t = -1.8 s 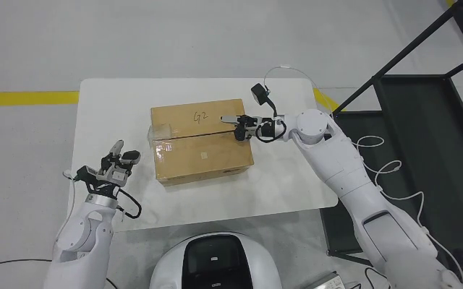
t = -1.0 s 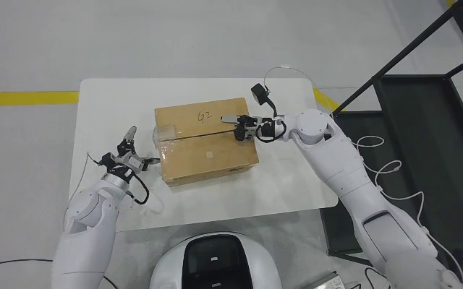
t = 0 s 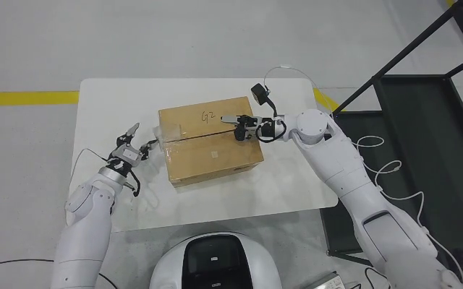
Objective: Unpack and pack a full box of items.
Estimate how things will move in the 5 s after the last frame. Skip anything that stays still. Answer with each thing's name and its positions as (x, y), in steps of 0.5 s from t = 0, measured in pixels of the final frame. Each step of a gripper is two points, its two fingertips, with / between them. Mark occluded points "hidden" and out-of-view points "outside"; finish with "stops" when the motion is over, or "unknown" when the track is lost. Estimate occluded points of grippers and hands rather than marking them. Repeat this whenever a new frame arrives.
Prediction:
robot's left gripper: (157, 139)/(134, 121) (155, 126)/(151, 123) (146, 125)/(145, 125) (141, 147)/(140, 147) (159, 158)/(129, 139) (159, 162)/(117, 139) (160, 149)/(116, 132) (161, 141)/(118, 128) (154, 131)/(132, 123) (161, 138)/(123, 124) (165, 133)/(125, 119)

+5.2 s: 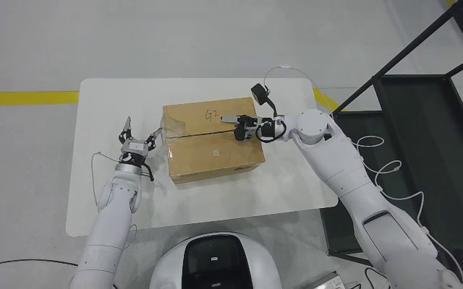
robot's left gripper: (161, 129)/(125, 117) (152, 119)/(142, 115) (150, 132)/(120, 124) (140, 151)/(88, 139) (110, 150)/(59, 130) (101, 148)/(51, 124) (101, 149)/(51, 125) (101, 149)/(51, 125) (101, 149)/(51, 125) (103, 149)/(55, 125) (131, 149)/(98, 119)
robot's right gripper: (222, 117)/(235, 132) (222, 117)/(235, 132) (222, 117)/(235, 132) (222, 117)/(235, 132) (222, 117)/(235, 132) (222, 117)/(235, 132) (209, 111)/(222, 128) (176, 123)/(195, 136) (176, 124)/(195, 137) (181, 118)/(201, 136) (182, 112)/(202, 132)

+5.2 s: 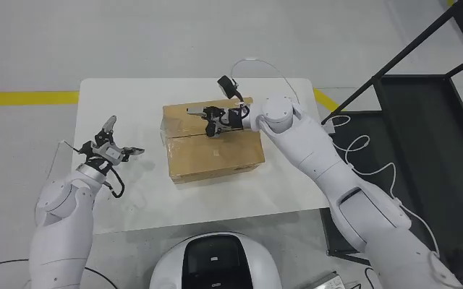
robot's left gripper: (142, 145)/(111, 115) (139, 140)/(105, 110) (127, 143)/(92, 113) (133, 142)/(101, 112) (152, 143)/(128, 113) (161, 143)/(138, 112) (164, 133)/(136, 103) (168, 129)/(139, 100) (156, 121)/(118, 95) (156, 128)/(130, 103) (164, 116)/(140, 89)
robot's right gripper: (188, 108)/(206, 129) (216, 99)/(227, 124) (229, 101)/(240, 126) (230, 106)/(246, 127) (229, 109)/(246, 128) (230, 109)/(246, 128) (228, 108)/(244, 128) stops

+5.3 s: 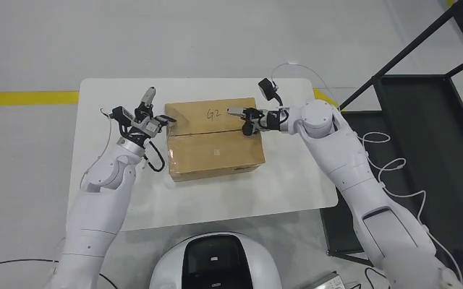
robot's left gripper: (173, 114)/(151, 87) (183, 125)/(171, 105) (184, 133)/(165, 114) (141, 121)/(106, 98) (95, 108)/(50, 81) (81, 120)/(37, 87) (84, 128)/(29, 97) stops
robot's right gripper: (228, 108)/(243, 128) (230, 109)/(244, 129) (230, 107)/(243, 127) (228, 103)/(239, 122) (212, 102)/(224, 119) (173, 108)/(191, 124) (164, 105)/(188, 123) (183, 102)/(205, 121) (185, 99)/(203, 113) (179, 114)/(204, 105) (177, 122)/(208, 106)

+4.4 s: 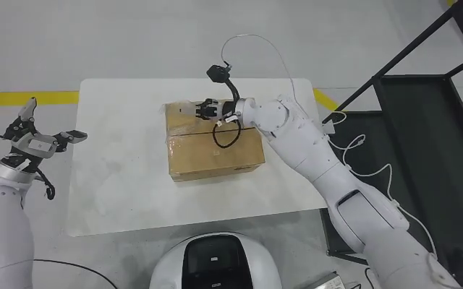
clear packing tape: (180, 118) (179, 118) (179, 118) (183, 119) (188, 121) (192, 121) (185, 118) stops
robot's left gripper: (85, 128)/(29, 97) (85, 128)/(29, 97) (85, 128)/(29, 97) (85, 128)/(29, 97) (85, 128)/(29, 97) (85, 128)/(29, 97) (85, 128)/(29, 97) (85, 128)/(29, 97) (128, 125)/(95, 87) (153, 123)/(132, 82) (153, 118)/(133, 80)
robot's right gripper: (180, 111)/(204, 107) (177, 121)/(208, 106) (178, 120)/(205, 105) (187, 112)/(187, 112) (194, 119)/(194, 119) (206, 119)/(206, 119) (218, 121)/(218, 122) (218, 109)/(226, 118) (257, 119)/(254, 128) (282, 135)/(273, 141) (283, 135)/(274, 141)

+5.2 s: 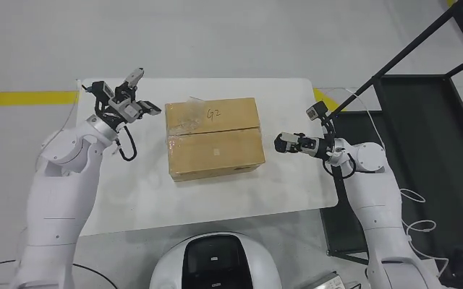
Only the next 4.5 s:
clear packing tape: (187, 117) (187, 117) (187, 117) (186, 117) (186, 117) (185, 117) (184, 118) (186, 122) (189, 127) (195, 131)
robot's left gripper: (159, 102)/(140, 68) (157, 87)/(176, 80) (157, 86)/(184, 92) (162, 85)/(192, 101) (183, 91)/(210, 119) (193, 98)/(208, 113) (197, 109)/(197, 109) (201, 113)/(202, 113) (209, 130)/(209, 130) (218, 132)/(218, 133)

